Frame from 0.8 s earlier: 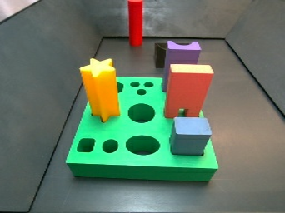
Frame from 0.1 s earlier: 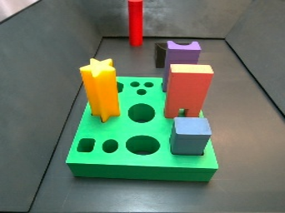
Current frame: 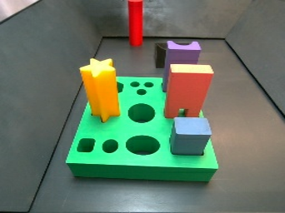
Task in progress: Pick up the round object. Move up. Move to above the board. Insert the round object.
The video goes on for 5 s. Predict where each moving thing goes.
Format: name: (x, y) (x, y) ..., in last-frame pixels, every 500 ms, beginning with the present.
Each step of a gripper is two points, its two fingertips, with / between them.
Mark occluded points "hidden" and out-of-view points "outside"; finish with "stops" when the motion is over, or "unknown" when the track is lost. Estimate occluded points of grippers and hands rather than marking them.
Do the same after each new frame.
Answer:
red cylinder: (136, 22) (136, 22) (136, 22) (134, 22) (133, 22) (134, 19) (137, 14) (143, 9) (148, 4) (143, 4) (138, 5)
gripper: (150, 1)/(125, 1) (147, 5)/(123, 5) (146, 12)/(123, 12) (140, 13)/(130, 13) (140, 13)/(129, 13) (141, 12)/(131, 12) outside outside outside outside outside

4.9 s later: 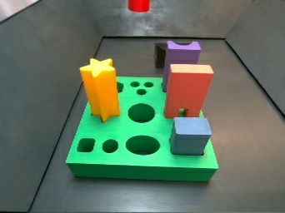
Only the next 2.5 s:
red cylinder: (139, 4) (135, 7) (132, 10) (136, 30) (142, 54) (147, 74)
gripper: outside outside outside outside (165, 37)/(141, 35) (163, 62)/(140, 59)

